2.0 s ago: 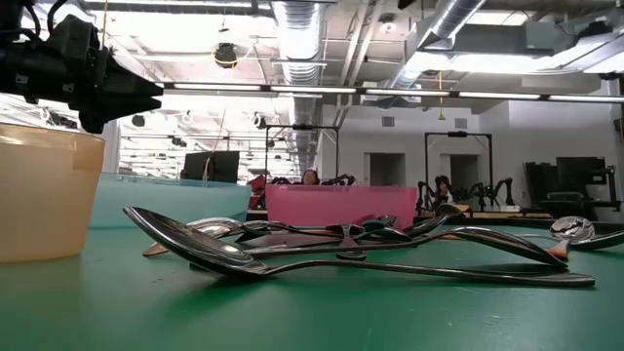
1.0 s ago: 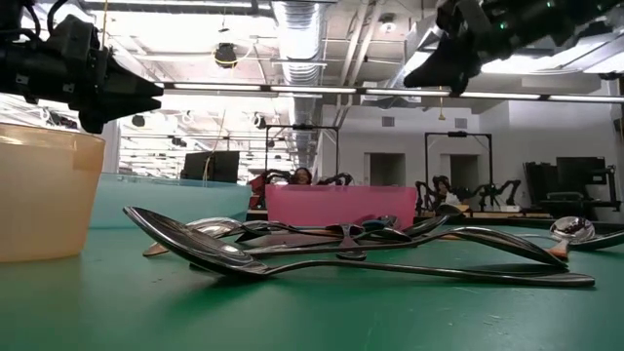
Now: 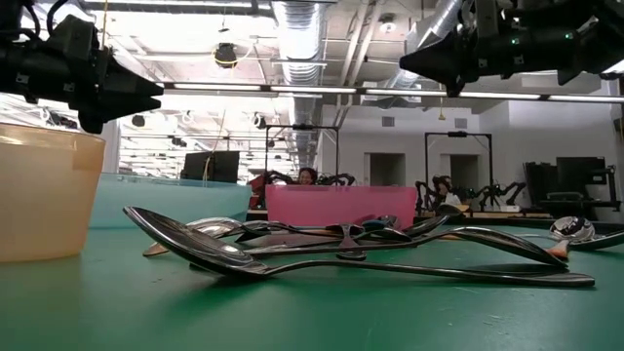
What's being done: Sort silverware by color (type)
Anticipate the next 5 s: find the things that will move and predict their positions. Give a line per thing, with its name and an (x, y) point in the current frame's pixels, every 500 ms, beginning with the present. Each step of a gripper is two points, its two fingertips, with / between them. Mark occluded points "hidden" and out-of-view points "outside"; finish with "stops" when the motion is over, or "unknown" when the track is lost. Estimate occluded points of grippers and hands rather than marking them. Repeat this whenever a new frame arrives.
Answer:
robot's right gripper: (398, 61)/(398, 64) (408, 93)/(407, 98) (407, 63)/(406, 68) (409, 57)/(407, 62) (427, 84)/(425, 90) (442, 124)/(442, 129) (457, 146)/(457, 148) (464, 151)/(463, 152) (426, 160)/(422, 162) (416, 117)/(402, 134) (437, 158)/(412, 171)

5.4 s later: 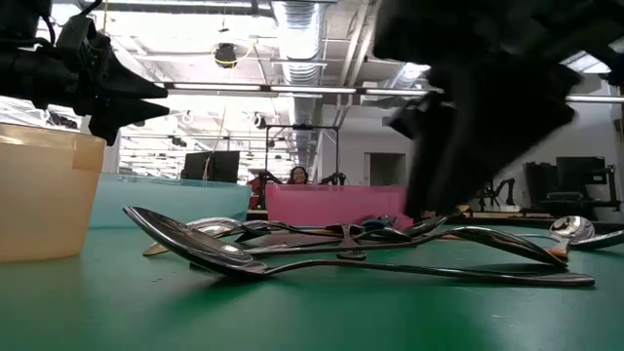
large silver spoon: (400, 248) (408, 246) (420, 244) (425, 243) (423, 243) (416, 243) (408, 242) (397, 229) (371, 160) (335, 84) (344, 124)
robot's right gripper: (439, 218)/(412, 219) (449, 278)/(423, 269) (457, 285)/(454, 283) (434, 278)/(433, 277) (423, 273)/(421, 273) (406, 266)/(405, 265) (401, 264)/(400, 264) (392, 261)/(391, 260) (370, 140)/(370, 140) (314, 81)/(315, 81) (333, 121)/(334, 122)

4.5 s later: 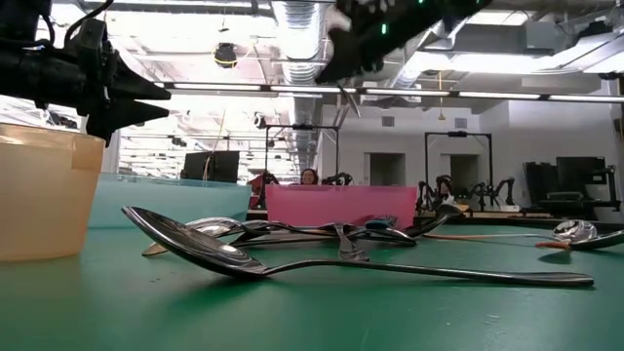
large silver spoon: (335, 84) (344, 124) (353, 143) (350, 174) (350, 177) hidden hidden hidden hidden hidden hidden
robot's right gripper: (314, 81)/(315, 81) (333, 121)/(334, 122) (347, 147)/(347, 147) (348, 179)/(348, 179) (348, 183)/(350, 184) (348, 183)/(350, 184) (336, 163)/(338, 164) (298, 137)/(299, 139) (252, 77)/(253, 80) (271, 109)/(271, 111) (252, 135)/(253, 138)

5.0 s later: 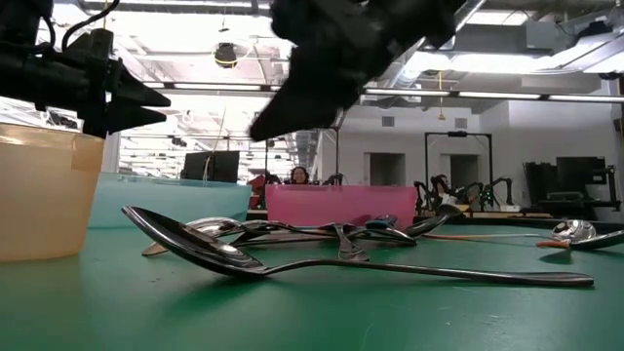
robot's left gripper: (167, 117)/(171, 104) (166, 117)/(171, 105) (166, 117)/(171, 105) (166, 117)/(171, 105) (164, 117)/(170, 106) (164, 117)/(170, 106) (165, 118)/(170, 105) (162, 118)/(169, 107) (166, 116)/(171, 104) (169, 114)/(171, 100) (172, 79)/(172, 62)
robot's right gripper: (252, 135)/(253, 138) (232, 133)/(234, 135) (222, 117)/(224, 121) (222, 116)/(224, 120) (226, 125)/(228, 128) (227, 126)/(229, 128) (227, 126)/(229, 129) (230, 131)/(232, 133) (243, 132)/(245, 134) (250, 136)/(251, 137) (276, 104)/(274, 107)

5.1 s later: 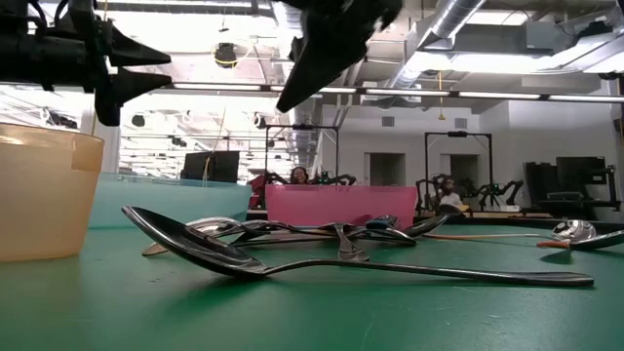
blue-handled spoon: (380, 225) (380, 225) (380, 225) (380, 225) (380, 225) (380, 225) (383, 227) (383, 227) (348, 221) (373, 226) (353, 200)
orange-handled round spoon: (515, 234) (515, 234) (515, 234) (515, 234) (515, 234) (515, 234) (515, 234) (516, 234) (521, 234) (530, 235) (529, 235)
silver utensil with flat handle: (346, 241) (346, 241) (346, 241) (346, 241) (346, 241) (346, 241) (346, 241) (342, 240) (333, 238) (304, 230) (307, 229)
robot's left gripper: (172, 78)/(172, 61) (172, 79)/(172, 62) (172, 85)/(173, 69) (172, 90)/(173, 74) (171, 90)/(173, 75) (171, 92)/(173, 77) (171, 93)/(173, 78) (171, 93)/(173, 78) (170, 98)/(173, 83) (170, 99)/(173, 84) (169, 102)/(173, 88)
robot's right gripper: (285, 104)/(283, 108) (312, 115)/(306, 122) (350, 174)/(339, 173) (358, 190)/(346, 183) (350, 192)/(344, 186) (390, 209)/(375, 202) (386, 216)/(369, 209) (404, 246)/(386, 238) (382, 244)/(373, 239) (373, 242)/(372, 241) (363, 211)/(363, 210)

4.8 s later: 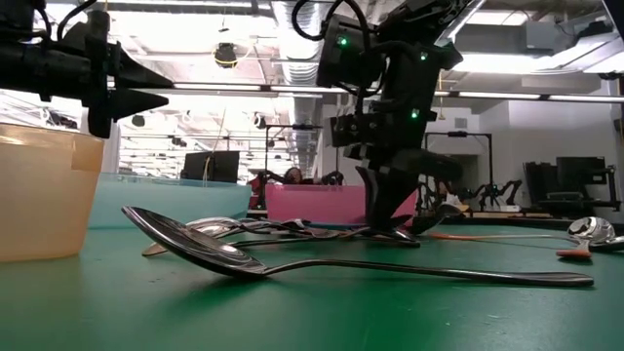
blue-handled spoon: (376, 225) (318, 163) (225, 21) hidden hidden hidden hidden hidden hidden hidden hidden
robot's right gripper: (373, 232)/(373, 231) (305, 163)/(305, 163) outside outside outside outside outside outside outside outside outside

